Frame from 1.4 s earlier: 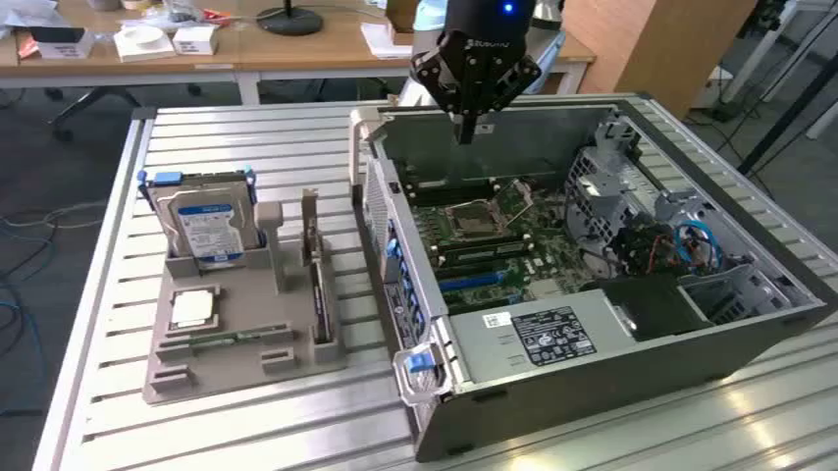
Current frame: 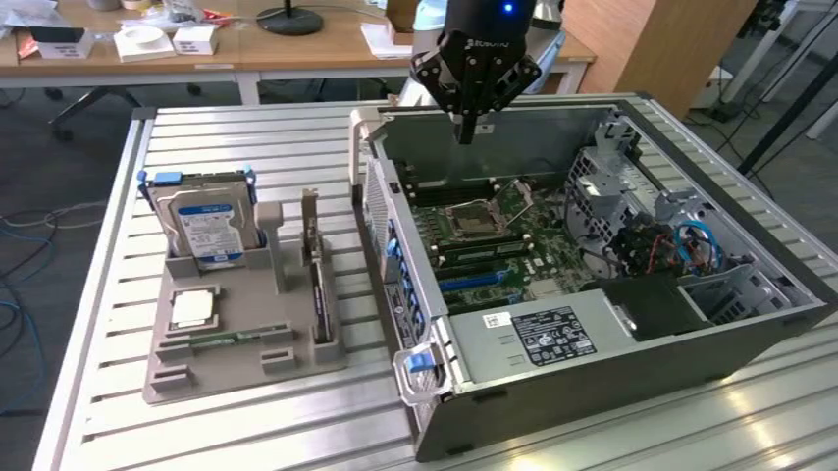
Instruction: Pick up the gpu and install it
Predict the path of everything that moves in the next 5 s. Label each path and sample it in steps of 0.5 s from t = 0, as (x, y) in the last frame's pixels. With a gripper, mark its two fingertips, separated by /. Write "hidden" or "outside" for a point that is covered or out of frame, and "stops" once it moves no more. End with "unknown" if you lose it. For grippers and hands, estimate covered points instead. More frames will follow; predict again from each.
gripper: (461, 139)/(460, 139) (454, 140)/(454, 140) (445, 141)/(445, 141) (434, 142)/(434, 142) (421, 143)/(421, 143) (408, 144)/(408, 144) (397, 145)/(397, 145) (383, 146)/(383, 146) (368, 148)/(368, 148) (355, 149)/(355, 149) (345, 150)/(345, 150)

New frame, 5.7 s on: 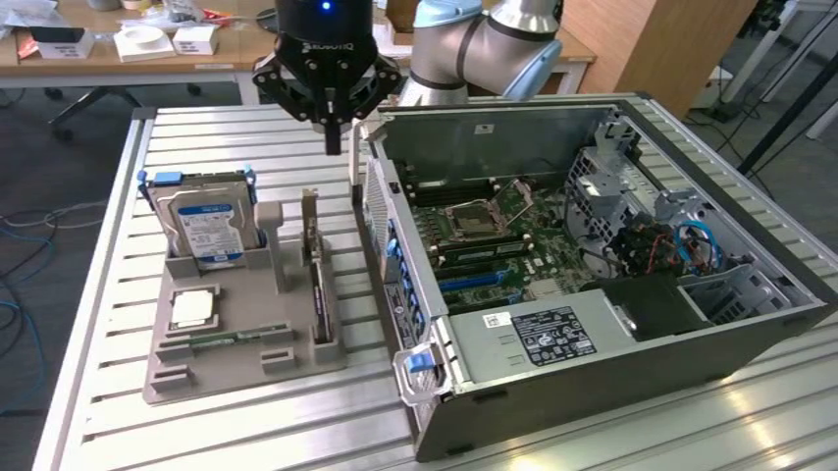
gripper: (331, 151)/(331, 151) (322, 152)/(322, 152) (322, 152)/(322, 152) (322, 154)/(322, 154) (322, 161)/(322, 161) (321, 170)/(321, 170) (319, 178)/(318, 178) (316, 186)/(316, 186) (314, 193)/(314, 193) stops

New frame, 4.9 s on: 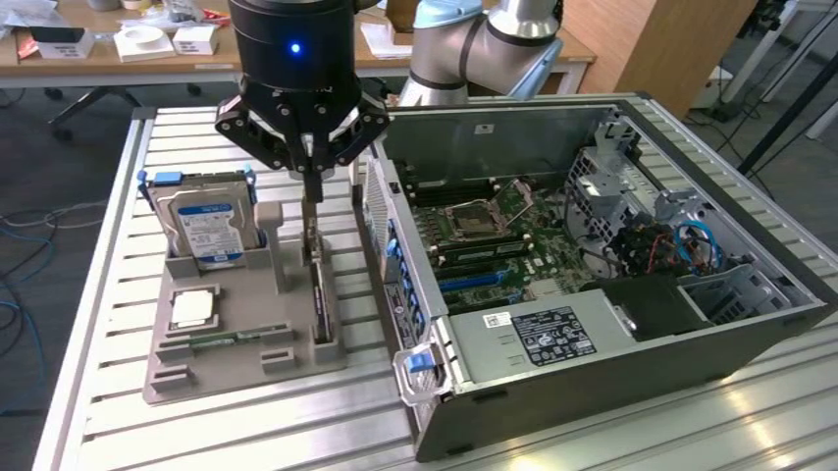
gripper: (314, 197)/(313, 197) (314, 197)/(313, 197) (314, 197)/(313, 197) (323, 197)/(304, 198) (334, 196)/(292, 198) (338, 195)/(289, 198) (338, 202)/(290, 206) (338, 209)/(290, 213) (338, 216)/(292, 220) (339, 223)/(292, 226) (339, 229)/(293, 233)

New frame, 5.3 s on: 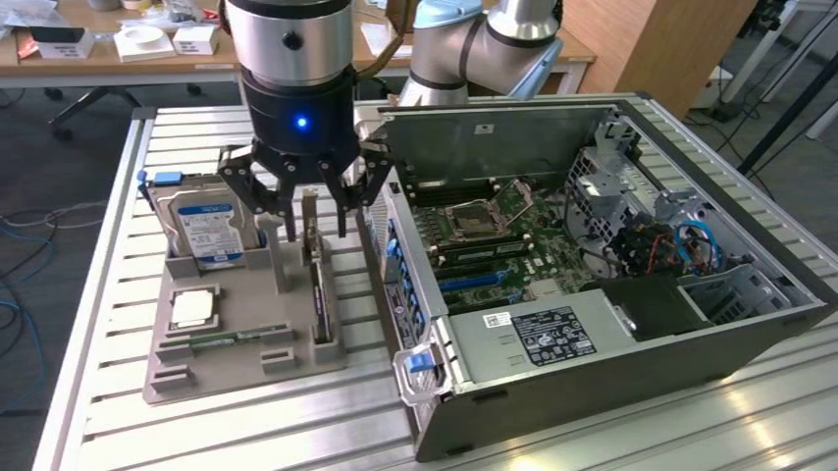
gripper: (339, 233)/(294, 237) (339, 239)/(295, 243) (339, 245)/(295, 249) (339, 251)/(296, 255) (340, 257)/(297, 261) (340, 262)/(298, 266) (340, 268)/(299, 272) (340, 273)/(299, 277) (340, 278)/(300, 282) (340, 283)/(301, 287) (340, 285)/(301, 289)

